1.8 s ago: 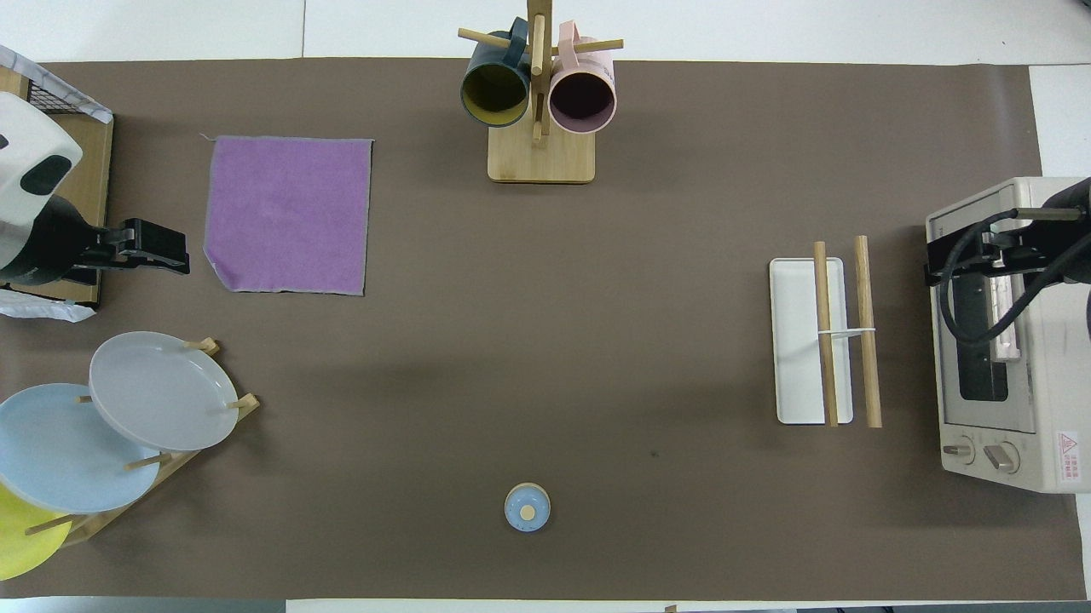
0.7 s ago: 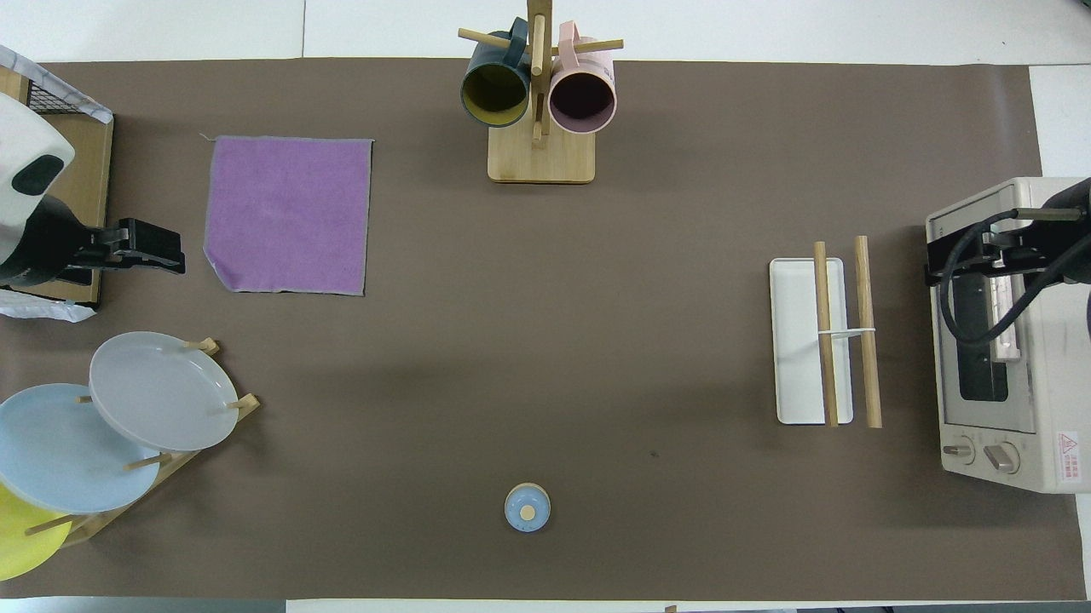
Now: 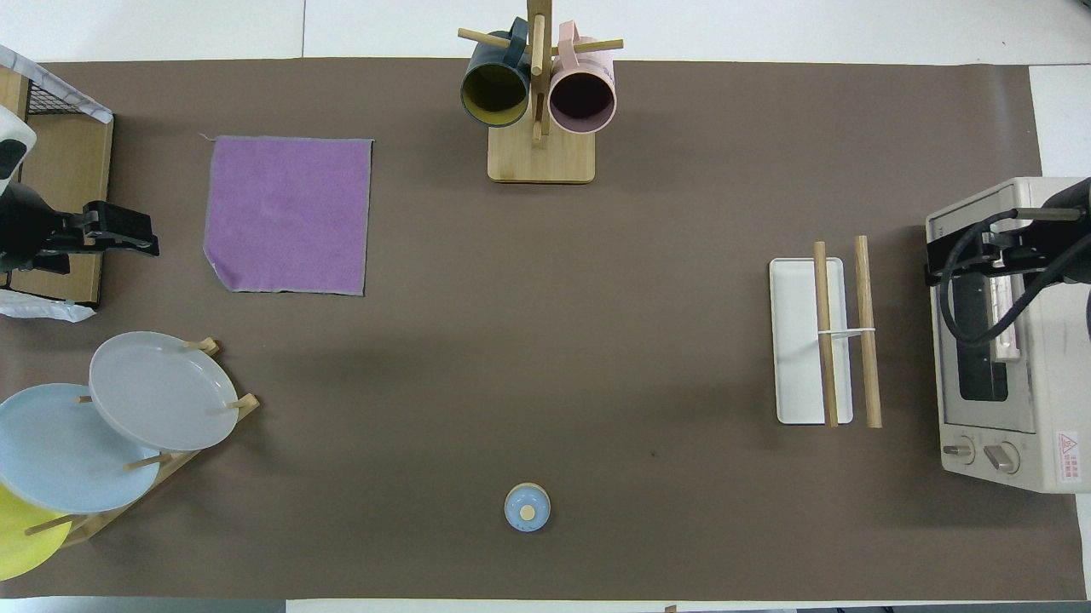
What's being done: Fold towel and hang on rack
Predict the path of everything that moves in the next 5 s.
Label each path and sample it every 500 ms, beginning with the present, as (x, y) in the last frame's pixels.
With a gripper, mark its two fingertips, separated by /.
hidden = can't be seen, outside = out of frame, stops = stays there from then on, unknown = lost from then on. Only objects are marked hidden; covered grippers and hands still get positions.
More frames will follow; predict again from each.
purple and grey towel: (290, 215) (290, 215) (290, 215) (290, 215) (290, 215) (290, 215) (294, 215) (314, 215) (343, 223) stops
robot's left gripper: (148, 247)/(64, 263) (186, 221)/(121, 240) (208, 230)/(154, 253) (222, 242)/(180, 264) (214, 262)/(204, 267) (210, 264)/(209, 265) (210, 246)/(209, 246) (312, 239)/(311, 239) (376, 268)/(360, 268) (343, 242)/(284, 253) (318, 239)/(270, 257)
robot's right gripper: (1025, 279)/(932, 274) (1025, 279)/(931, 274) (1022, 279)/(928, 275) (1006, 278)/(912, 276) (992, 278)/(899, 278) (959, 273)/(867, 277) (914, 266)/(827, 262) (808, 278)/(737, 249) (785, 291)/(716, 258) stops

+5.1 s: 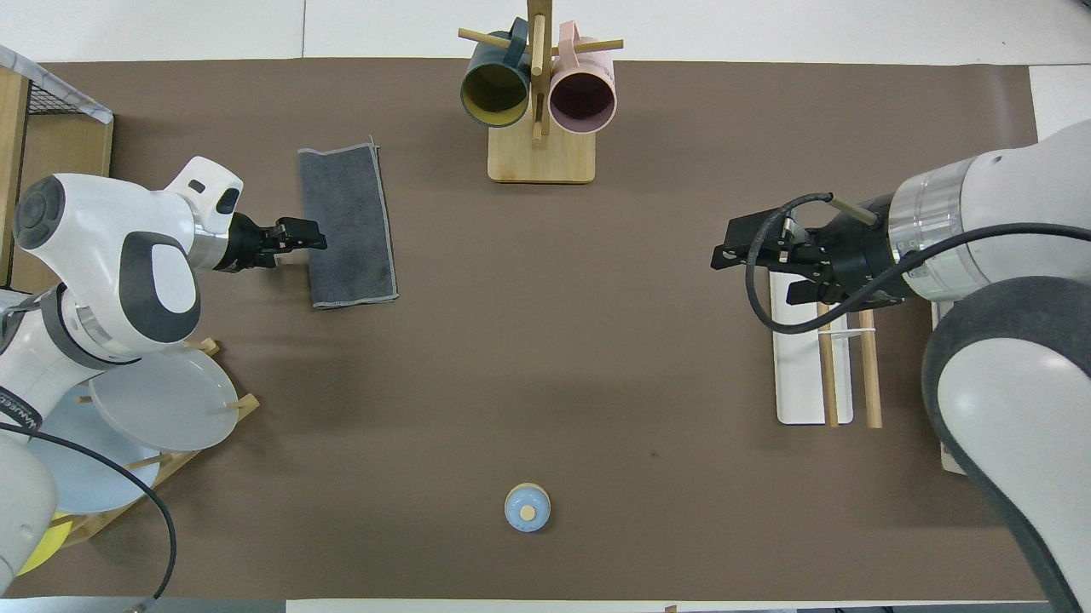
purple and grey towel: (348, 225) (348, 225) (348, 225) (348, 222) (347, 214) (382, 202) (433, 203) (470, 213) (488, 213) stops
robot's left gripper: (323, 241)/(277, 259) (343, 239)/(302, 255) (331, 247)/(322, 250) (327, 243)/(325, 243) (328, 193)/(327, 194) (385, 169)/(385, 171) (432, 176)/(433, 178) (467, 170)/(468, 172) (479, 174)/(480, 176) (479, 174)/(480, 176) (484, 183)/(485, 185)
robot's right gripper: (786, 291)/(717, 259) (786, 291)/(717, 259) (786, 291)/(717, 259) (786, 291)/(717, 258) (786, 293)/(717, 260) (765, 302)/(695, 271) (669, 291)/(619, 231) (565, 263)/(553, 176) (546, 253)/(541, 166) (533, 231)/(528, 169) (513, 204)/(513, 202)

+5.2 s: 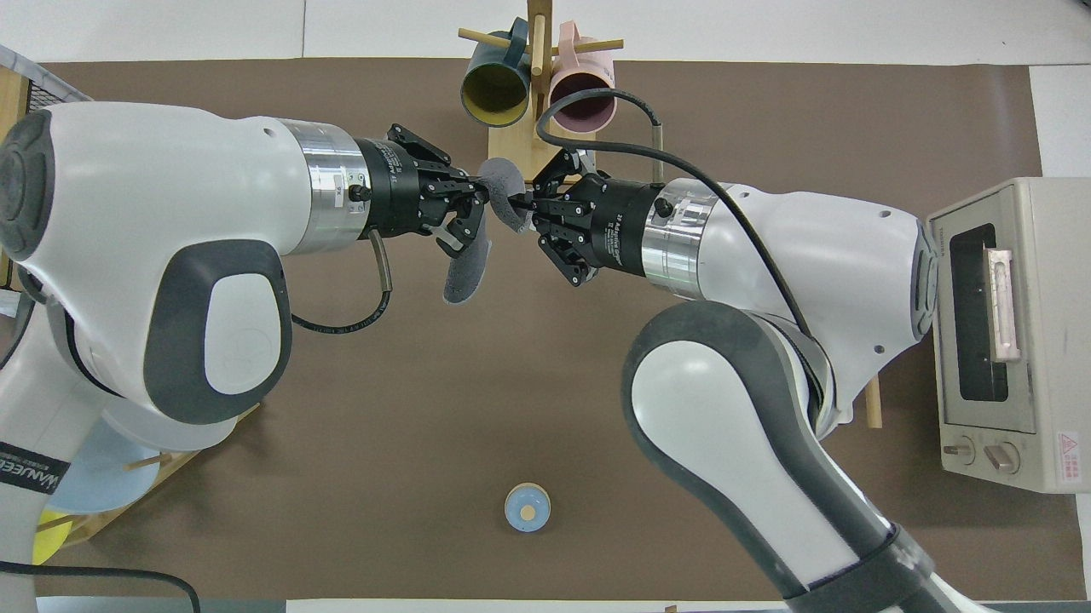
purple and grey towel: (484, 221) (506, 215) (534, 309) (650, 314) (769, 315) (841, 315) (861, 317) (866, 320) (864, 326) stops
robot's left gripper: (483, 185)/(484, 187) (469, 176)/(499, 218) (450, 167)/(493, 239) (348, 153)/(365, 235) (252, 168)/(230, 243) (215, 198)/(149, 244) (183, 231)/(97, 248) (186, 262)/(98, 267) (171, 257)/(79, 260) (190, 257)/(101, 260) (167, 255)/(78, 261)
robot's right gripper: (513, 204)/(513, 202) (512, 207)/(511, 205) (570, 270)/(568, 270) (740, 279)/(738, 279) (857, 300)/(855, 300) (907, 301)/(905, 301) (931, 304)/(930, 304) (934, 312)/(933, 312) (934, 324)/(932, 324) (940, 330)/(938, 330) (956, 326)/(928, 332)

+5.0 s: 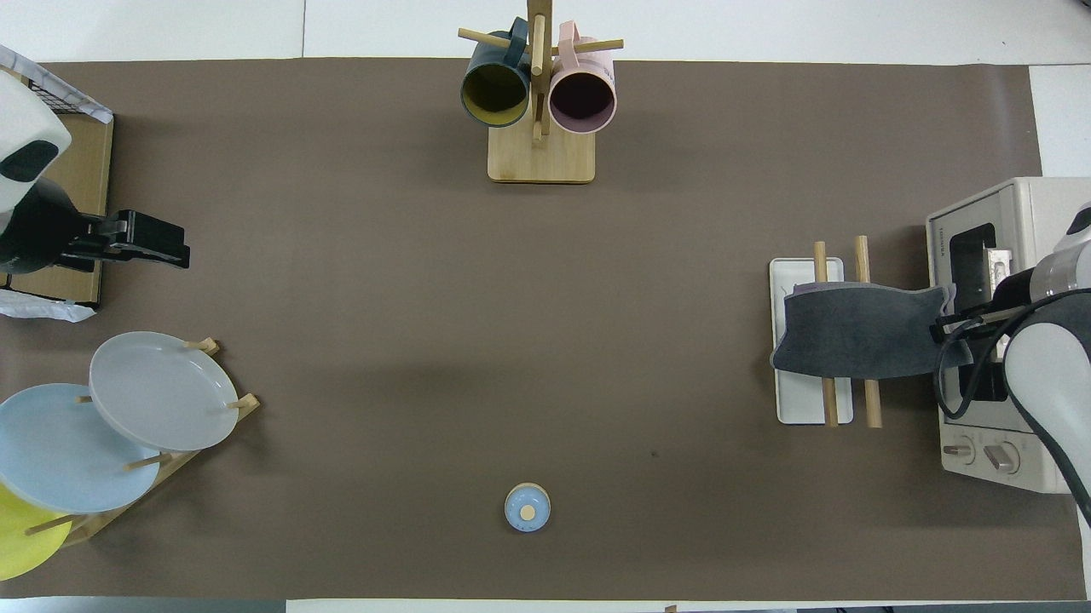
purple and grey towel: (864, 330) (832, 330) stops
robot's right gripper: (958, 325)/(927, 332) (995, 290)/(921, 309) (1009, 276)/(929, 291) (1005, 273)/(925, 288) (1013, 254)/(931, 268) (1008, 246)/(922, 257) (1005, 251)/(921, 261) (1006, 254)/(922, 264) (1011, 261)/(926, 271) stops

